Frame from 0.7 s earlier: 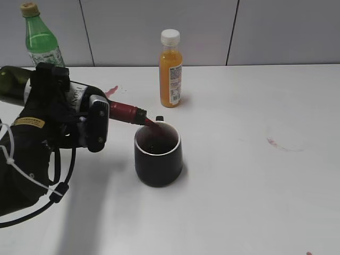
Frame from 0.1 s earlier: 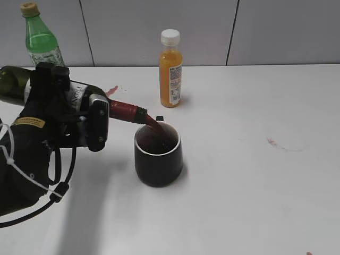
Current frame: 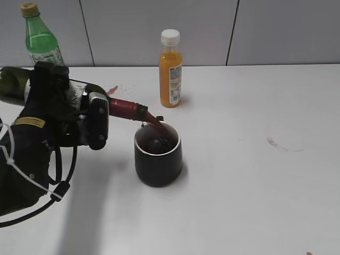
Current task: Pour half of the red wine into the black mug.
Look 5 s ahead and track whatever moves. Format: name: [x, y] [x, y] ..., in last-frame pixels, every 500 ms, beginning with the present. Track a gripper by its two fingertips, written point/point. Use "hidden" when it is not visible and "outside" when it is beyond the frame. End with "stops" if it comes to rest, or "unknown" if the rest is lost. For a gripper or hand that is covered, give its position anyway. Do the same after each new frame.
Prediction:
dark green wine bottle: [59, 95] [71, 96] [95, 99] [89, 85] [74, 73] [79, 72] [88, 72] [96, 74] [100, 82] stops
robot's left gripper: [61, 73]/[60, 101] [62, 73]/[68, 101] [88, 86]/[102, 113] [80, 82]/[109, 97] [75, 71]/[102, 81] [84, 71]/[105, 82] [92, 68]/[113, 78] [100, 72]/[119, 82] [104, 79]/[122, 89] [100, 75]/[121, 86] [85, 32]/[111, 45]

